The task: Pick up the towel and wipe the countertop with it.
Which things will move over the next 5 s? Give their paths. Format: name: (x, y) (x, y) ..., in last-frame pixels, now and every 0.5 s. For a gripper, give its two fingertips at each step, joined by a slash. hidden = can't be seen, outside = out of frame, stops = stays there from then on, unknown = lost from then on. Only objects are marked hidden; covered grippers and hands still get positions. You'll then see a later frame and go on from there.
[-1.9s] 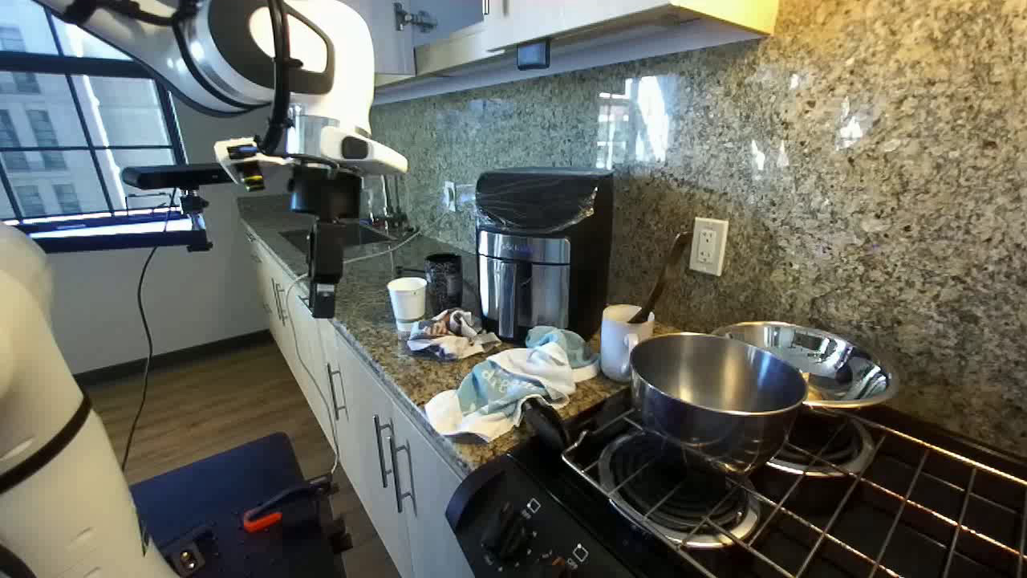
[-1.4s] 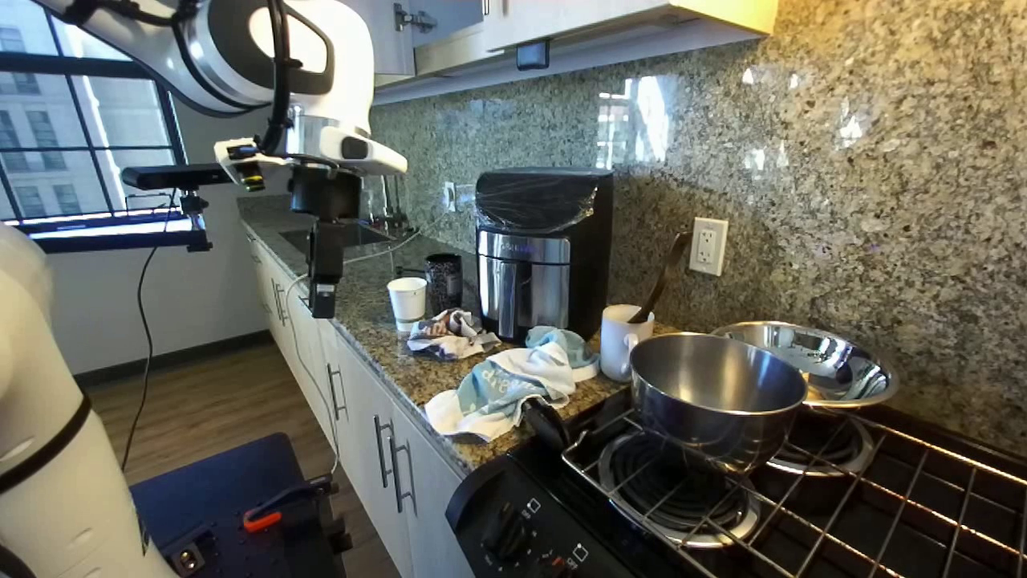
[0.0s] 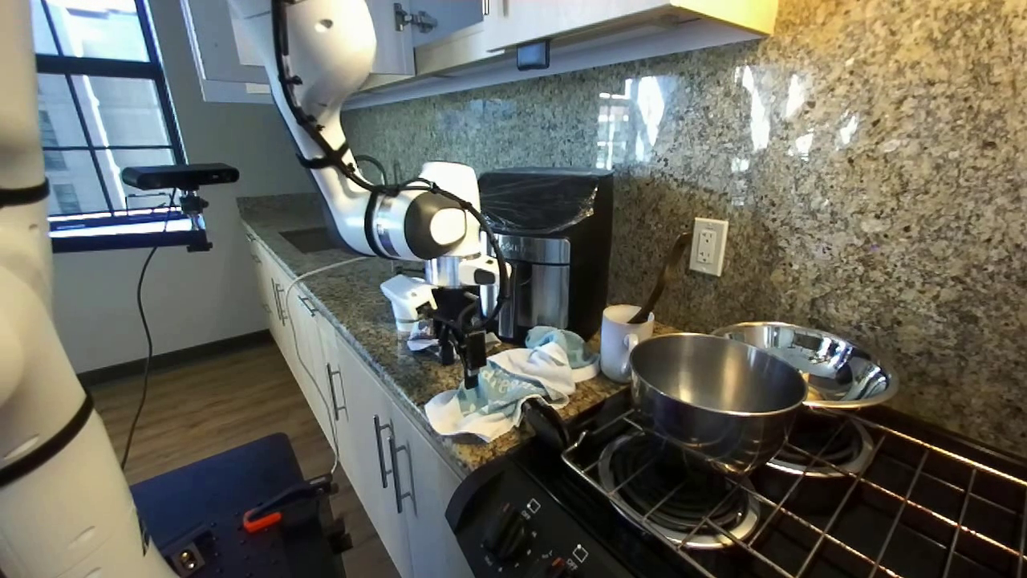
blue and white towel: (510, 384) (510, 385) (510, 385) (509, 385) (504, 380) (484, 370) (465, 359) (460, 367) (458, 376) stops
gripper: (472, 384)/(450, 364) (485, 392)/(464, 371) (486, 391)/(469, 372) (482, 390)/(476, 384) (476, 372)/(475, 371) (454, 345)/(453, 344) (436, 319)/(435, 318) (406, 310)/(405, 309) (401, 340)/(400, 339) (430, 377)/(429, 376) (459, 371)/(458, 370)

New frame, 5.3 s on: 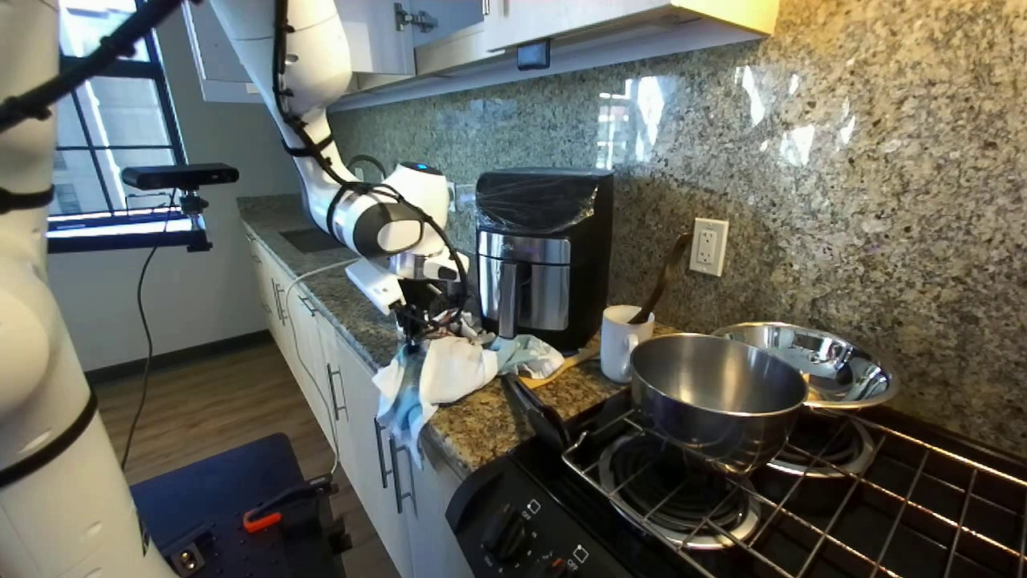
blue and white towel: (449, 376) (450, 385) (461, 400) (453, 386) (442, 377) (444, 383) (443, 380) (440, 378) (438, 383) (450, 390) (457, 384)
gripper: (416, 350)/(414, 349) (411, 369)/(410, 368) (449, 386)/(448, 385) (438, 356)/(438, 355) (392, 353)/(391, 352) (422, 390)/(421, 389) (453, 377)/(452, 376) (398, 352)/(397, 351) (398, 375)/(397, 374) (436, 377)/(435, 376) (466, 341)/(465, 340)

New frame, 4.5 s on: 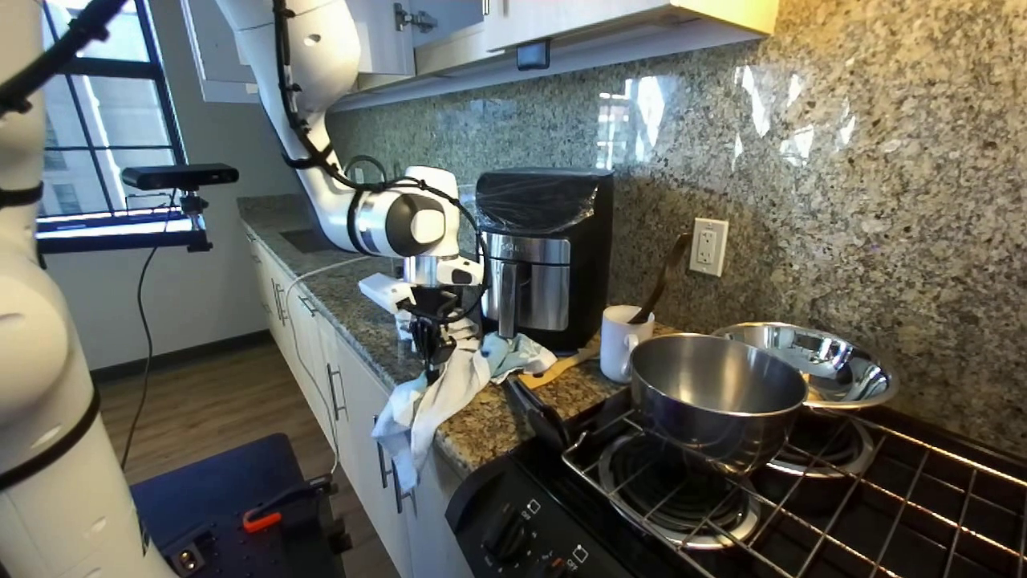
blue and white towel: (449, 390) (457, 384) (481, 376) (515, 366) (530, 366) (528, 375) stops
gripper: (434, 379)/(433, 378) (464, 343)/(463, 342) (499, 311)/(498, 310) (543, 295)/(542, 294) (552, 330)/(551, 330) (542, 362)/(541, 361) (539, 370)/(537, 368) (542, 369)/(532, 355) (543, 327)/(526, 314) (507, 281)/(485, 269) (484, 274)/(458, 261)

